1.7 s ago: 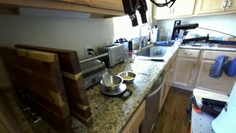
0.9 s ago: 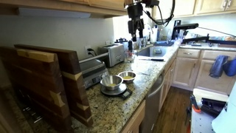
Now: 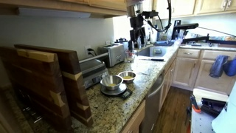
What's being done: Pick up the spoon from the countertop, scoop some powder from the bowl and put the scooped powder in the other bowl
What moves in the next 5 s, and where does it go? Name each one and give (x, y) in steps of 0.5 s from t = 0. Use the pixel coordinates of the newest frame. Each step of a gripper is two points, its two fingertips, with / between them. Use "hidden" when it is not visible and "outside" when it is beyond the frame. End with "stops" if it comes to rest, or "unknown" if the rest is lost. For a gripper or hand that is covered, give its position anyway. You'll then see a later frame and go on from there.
gripper: (143, 44)/(137, 48) (142, 50)/(138, 54) (141, 53)/(137, 57) (142, 55)/(138, 59) (143, 61)/(140, 66) (142, 65)/(139, 70) (140, 66)/(138, 71) (139, 70)/(136, 74) (137, 71)/(136, 73) (136, 71)/(136, 72) (135, 72)/(135, 72)

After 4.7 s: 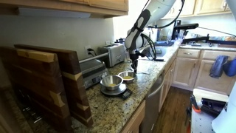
metal spoon: (138, 72) (138, 72) (138, 72) (138, 72) (138, 72) (138, 72) (138, 72) (138, 72) (137, 72) (136, 68) (136, 65)
gripper: (136, 71)/(136, 72) (135, 70)/(135, 70) (136, 67)/(135, 69) (136, 67)/(135, 70) (136, 68)/(135, 72) (136, 71)/(135, 75) (135, 72)/(135, 74) (135, 73)/(135, 73) (134, 72)/(134, 72) (133, 68)/(133, 68) (134, 65)/(134, 66)

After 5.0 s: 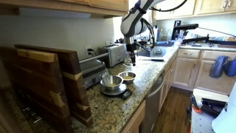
metal spoon: (136, 65) (137, 65) (137, 65) (137, 64) (137, 63) (136, 65) (134, 65) (133, 66) (133, 67) (134, 69) (134, 70)
gripper: (134, 65)/(134, 66) (135, 66)/(136, 67) (135, 66)/(136, 67) (136, 65)/(136, 65) (137, 64)/(138, 65) (134, 66)/(135, 67) (132, 68)/(133, 68) (130, 69)/(131, 70) (132, 68)/(133, 68) (133, 70)/(135, 70) (133, 72)/(134, 72)

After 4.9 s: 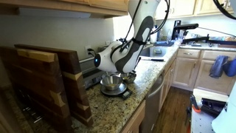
metal spoon: (134, 70) (132, 71) (133, 72) (133, 73) (132, 73) (131, 73) (132, 72) (131, 69) (131, 66) (127, 67) (123, 67)
scoop of yellow powder: (128, 78) (128, 79) (127, 79) (127, 79) (126, 78) (126, 77) (125, 76) (124, 73) (123, 69) (119, 71) (116, 72)
gripper: (133, 71)/(134, 72) (131, 73)/(132, 73) (131, 75)/(132, 75) (131, 76)/(132, 76) (130, 74)/(131, 75) (130, 74)/(131, 74) (132, 73)/(133, 73) (131, 71)/(132, 71) (130, 68)/(131, 68) (126, 69)/(127, 69) (122, 69)/(123, 69)

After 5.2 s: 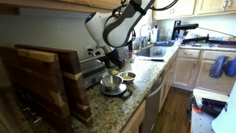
metal spoon: (122, 68) (118, 69) (117, 71) (117, 72) (119, 72) (118, 71) (117, 69) (118, 68) (120, 67) (124, 64) (127, 61)
scoop of yellow powder: (115, 72) (111, 74) (109, 76) (109, 76) (110, 76) (111, 78) (112, 85) stops
gripper: (120, 68)/(121, 68) (116, 69)/(117, 69) (114, 71)/(115, 71) (114, 70)/(115, 71) (114, 69)/(115, 70) (113, 66)/(114, 67) (113, 64)/(114, 65) (113, 63)/(114, 64) (117, 67)/(118, 68) (122, 63)/(122, 64) (127, 60)/(127, 61)

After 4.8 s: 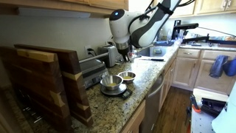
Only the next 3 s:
metal spoon: (126, 61) (129, 61) (132, 65) (135, 68) (137, 71) stops
gripper: (125, 61)/(126, 62) (129, 60)/(129, 61) (133, 64)/(133, 65) (135, 69)/(134, 70) (134, 71)/(134, 71) (134, 69)/(133, 72) (133, 62)/(130, 67)

